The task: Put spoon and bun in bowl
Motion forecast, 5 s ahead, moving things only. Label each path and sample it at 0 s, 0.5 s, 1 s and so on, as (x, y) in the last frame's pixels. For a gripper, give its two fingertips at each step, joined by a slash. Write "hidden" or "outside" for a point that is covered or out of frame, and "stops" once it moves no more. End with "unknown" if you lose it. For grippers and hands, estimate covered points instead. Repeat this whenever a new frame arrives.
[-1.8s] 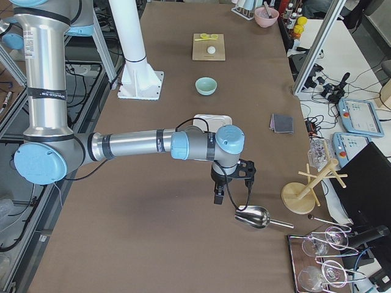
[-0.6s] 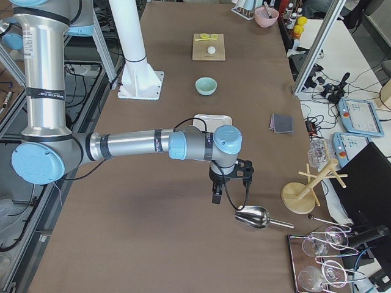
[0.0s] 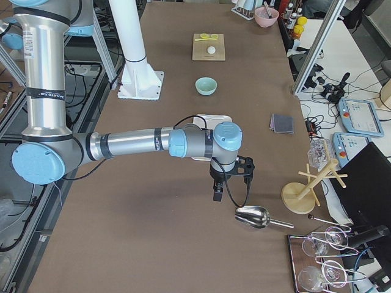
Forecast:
robot's left gripper: outside outside outside outside outside outside outside (233, 1)/(231, 5) (236, 7)/(233, 11) (233, 16)/(228, 20) (229, 23)/(225, 26)
robot's right gripper: (218, 177)/(217, 198) (218, 178)/(216, 198) (216, 179)/(214, 200) (216, 179)/(214, 200) (217, 178)/(215, 198) (220, 172)/(220, 192) (227, 157)/(231, 176) (228, 134)/(234, 150) (224, 112)/(230, 126) (215, 109)/(219, 121) (215, 109)/(219, 121)

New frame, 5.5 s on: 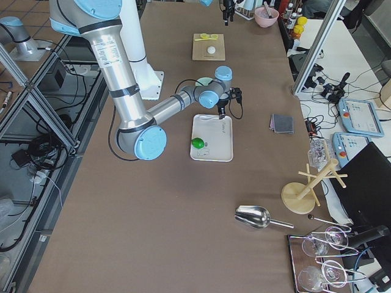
white spoon: (210, 118) (210, 118) (210, 118) (210, 118) (210, 118) (212, 111) (215, 101) (218, 92) (219, 88) (220, 83) (220, 80)
robot's left gripper: (230, 23)/(225, 27) (230, 23)/(225, 27) (230, 23)/(226, 27) (230, 23)/(225, 26) (230, 22)/(225, 26) (231, 22)/(226, 26) (230, 24)/(225, 28) (222, 35)/(217, 38) (217, 42)/(211, 46) (213, 45)/(207, 49) (212, 48)/(206, 52)
robot's right gripper: (219, 112)/(221, 118) (217, 113)/(218, 120) (214, 114)/(215, 120) (214, 116)/(215, 121) (214, 118)/(214, 120) (216, 112)/(216, 114) (220, 102)/(220, 104) (223, 92)/(222, 94) (223, 85)/(223, 88) (224, 81)/(224, 83) (224, 79)/(224, 81)

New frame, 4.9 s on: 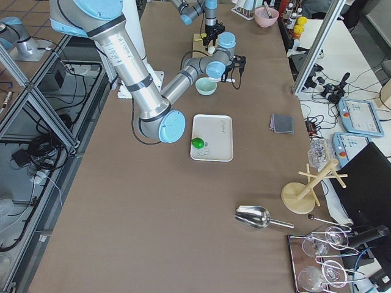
white spoon: (221, 80) (219, 79) (216, 78) (213, 79) (211, 85) stops
white bun: (211, 50) (213, 47) (216, 44) (223, 42) (225, 42) hidden hidden hidden hidden hidden hidden
robot's left gripper: (212, 47)/(206, 51) (211, 50)/(207, 53) (214, 45)/(212, 46) (221, 44)/(219, 44) (222, 44)/(221, 45) (217, 54)/(217, 54) (211, 73)/(210, 74) (208, 82)/(207, 83) (208, 78)/(204, 82) (211, 72)/(206, 76) (229, 41)/(224, 47)
robot's right gripper: (224, 79)/(224, 81) (223, 79)/(222, 81) (221, 78)/(220, 80) (217, 79)/(216, 81) (213, 81)/(213, 84) (217, 72)/(215, 83) (228, 81)/(227, 94) (232, 88)/(232, 101) (236, 98)/(236, 112) (237, 115)/(239, 130) (239, 150)/(243, 167)

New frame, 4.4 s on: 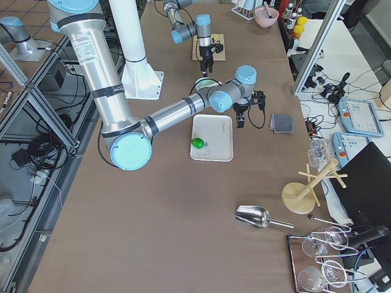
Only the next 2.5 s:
robot's left gripper: (210, 73)/(205, 78) (227, 45)/(222, 50) (236, 21)/(232, 26) (236, 7)/(234, 13) outside outside
robot's right gripper: (236, 113)/(238, 127) (239, 145)/(243, 162) (234, 172)/(238, 191) (232, 188)/(235, 208) (224, 188)/(227, 209) (224, 187)/(226, 208)

